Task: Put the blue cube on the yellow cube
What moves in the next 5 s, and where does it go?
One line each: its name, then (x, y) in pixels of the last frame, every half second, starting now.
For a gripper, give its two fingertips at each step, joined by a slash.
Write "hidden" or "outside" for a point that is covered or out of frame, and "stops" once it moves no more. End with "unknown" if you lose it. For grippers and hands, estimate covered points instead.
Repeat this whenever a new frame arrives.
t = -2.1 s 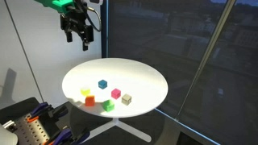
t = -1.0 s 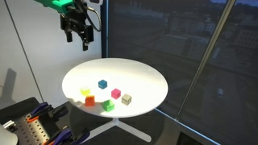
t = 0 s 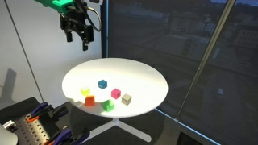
gripper: (84, 51)/(70, 43) (84, 51)/(70, 43) (88, 51)/(74, 44) (97, 47)/(84, 42) (102, 47)/(90, 42) (104, 48)/(93, 43) (106, 52)/(95, 47) (106, 52)/(95, 48) (106, 52)/(95, 48) (105, 53)/(94, 49) (104, 55)/(95, 52)

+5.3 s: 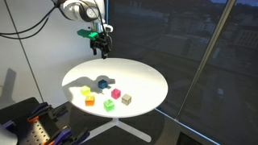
gripper: (104, 59)/(96, 55) (105, 64)/(97, 60) (105, 66)/(96, 63) (106, 70)/(97, 67) (106, 70)/(97, 67) (105, 72)/(97, 69) (106, 76)/(99, 72) (106, 80)/(98, 76) (107, 81)/(100, 77) (108, 82)/(101, 78) (108, 83)/(101, 80)

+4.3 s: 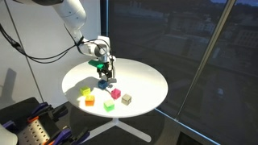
blue cube: (103, 84) (103, 84) (103, 84) (103, 84) (103, 84) (102, 83) (103, 79) (102, 76) (99, 74) (96, 74) (91, 74)
gripper: (108, 81)/(101, 78) (109, 83)/(102, 79) (108, 83)/(101, 80) (106, 84)/(102, 82) (106, 84)/(102, 82) (106, 83)/(102, 81) (107, 79)/(102, 77) (107, 74)/(102, 73) (104, 73)/(99, 71) (99, 73)/(94, 71) (95, 74)/(89, 72)

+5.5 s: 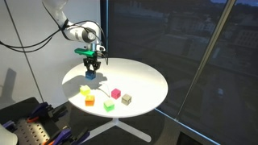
blue cube: (90, 75) (91, 74) (89, 73) (86, 74) (84, 77) (84, 80) (84, 82) (83, 83) (83, 84) stops
gripper: (94, 74)/(89, 72) (95, 74)/(89, 72) (94, 72)/(88, 71) (89, 73)/(83, 72) (88, 76)/(82, 75) (88, 79)/(82, 77) (87, 81)/(82, 79) (88, 83)/(82, 81) (87, 84)/(82, 82) (89, 84)/(80, 81) (89, 83)/(79, 80)

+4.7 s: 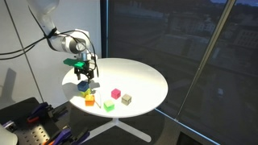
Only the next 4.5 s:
gripper: (89, 83)/(80, 80) (88, 82)/(78, 79) (87, 77)/(77, 74) (87, 71)/(77, 68) (88, 66)/(79, 62) (88, 64)/(79, 60) (85, 62)/(77, 58) (83, 61)/(75, 57) stops

